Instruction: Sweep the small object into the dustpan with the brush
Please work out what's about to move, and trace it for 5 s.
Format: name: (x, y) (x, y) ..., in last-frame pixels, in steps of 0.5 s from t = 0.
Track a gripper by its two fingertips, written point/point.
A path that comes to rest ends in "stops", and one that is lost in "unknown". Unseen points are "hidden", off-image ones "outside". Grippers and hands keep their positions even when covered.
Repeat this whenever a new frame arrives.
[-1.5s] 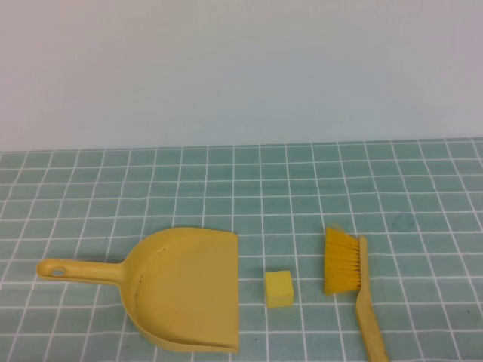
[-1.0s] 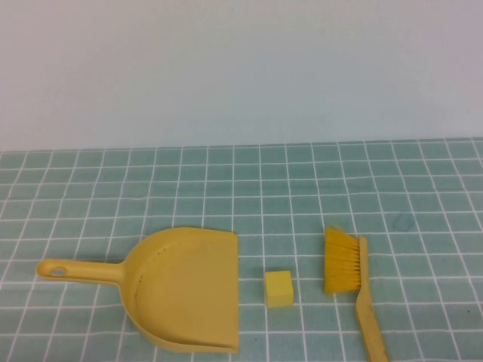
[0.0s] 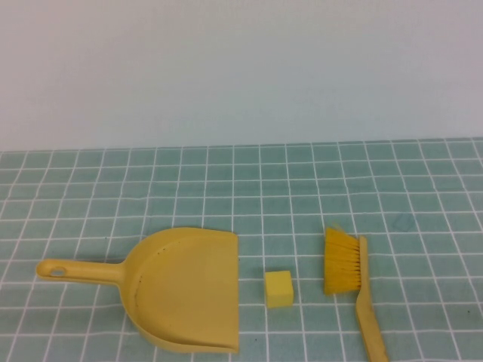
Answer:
yellow brush: (355, 285) (355, 285) (355, 285) (355, 285) (355, 285) (355, 285) (355, 285) (351, 276) (341, 254) (330, 231) (316, 186)
robot's left gripper: outside outside outside outside (49, 246)/(70, 257) (48, 240)/(78, 261) (66, 242)/(84, 251) (115, 216)/(115, 216) (143, 175)/(143, 175) (174, 159)/(174, 159) (248, 90)/(252, 78)
robot's right gripper: outside outside outside (466, 255)/(466, 255) (462, 314)/(462, 314) (451, 331)/(451, 331) outside/(384, 353) (361, 352)/(382, 340) outside/(384, 351) (357, 336)/(370, 330) (340, 196)/(355, 191)

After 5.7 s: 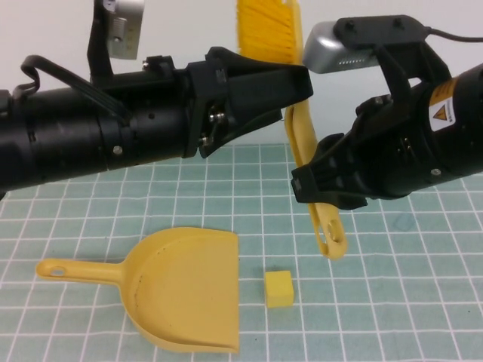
yellow brush: (293, 102) (303, 77) (279, 97) (247, 95) (215, 93) (194, 87) (189, 84) (189, 84) (187, 83) (186, 75) (240, 99)
robot's left gripper: (285, 101)/(308, 75) (277, 92)/(298, 58) (293, 114)/(313, 84) (292, 98)/(299, 89) (285, 100)/(289, 90) (220, 80)/(220, 67) (220, 81)/(220, 66) (220, 80)/(220, 66) (220, 80)/(220, 66) (220, 77)/(219, 58) (220, 87)/(221, 54)
robot's right gripper: (302, 189)/(318, 184) (308, 159)/(325, 155) (288, 180)/(305, 175) (276, 186)/(292, 180) (249, 183)/(292, 172) (222, 197)/(264, 185) (296, 153)/(322, 161) (254, 112)/(255, 136) (193, 148)/(194, 160) (191, 150)/(192, 155) (247, 59)/(247, 67)

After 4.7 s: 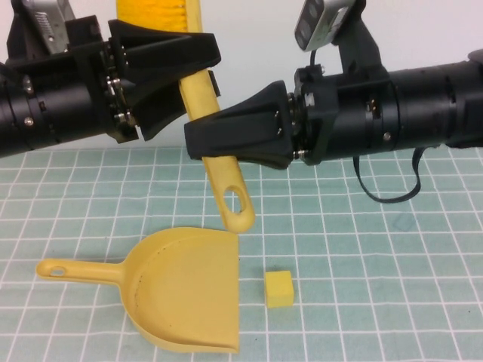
yellow brush: (186, 71) (277, 117) (337, 210) (356, 267) (361, 278) (364, 283) (367, 287) (327, 289) (250, 270) (282, 239) (347, 205)
yellow dustpan: (165, 287) (165, 287) (165, 287) (165, 287) (166, 287) (173, 285) (180, 283) (188, 286) (197, 291) (200, 288) (201, 287)
yellow cube: (278, 289) (278, 289) (278, 289) (278, 289) (278, 289) (278, 289) (278, 289) (272, 288) hidden (205, 253) (205, 252)
robot's left gripper: (219, 82)/(219, 50) (213, 84)/(214, 69) (116, 188)/(116, 188) (96, 241)/(111, 266) (92, 249)/(105, 283) (93, 269)/(95, 302) (91, 272)/(91, 287) (126, 273)/(125, 289) (132, 277)/(131, 293) (135, 279)/(135, 296) (125, 251)/(127, 285)
robot's right gripper: (192, 137)/(193, 142) (284, 100)/(286, 106) (386, 260)/(397, 256) (388, 335)/(399, 329) (387, 334)/(399, 328) (380, 327)/(392, 322) (381, 316)/(394, 312) (356, 337)/(369, 333) (241, 318)/(254, 316) (278, 289)/(291, 285) (378, 245)/(392, 237)

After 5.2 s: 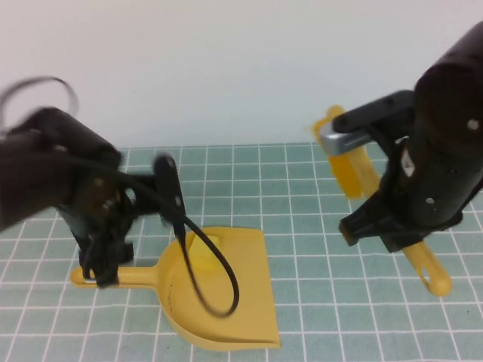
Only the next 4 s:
yellow brush: (374, 189) (350, 265) (354, 270) (358, 274) stops
robot's left gripper: (113, 224)/(120, 258) (72, 172)/(72, 173) outside outside outside outside outside stops
robot's right gripper: (389, 244)/(404, 237) (357, 320)/(369, 317) (336, 334)/(349, 332) (334, 304)/(361, 297) (461, 291)/(468, 288) outside outside outside outside

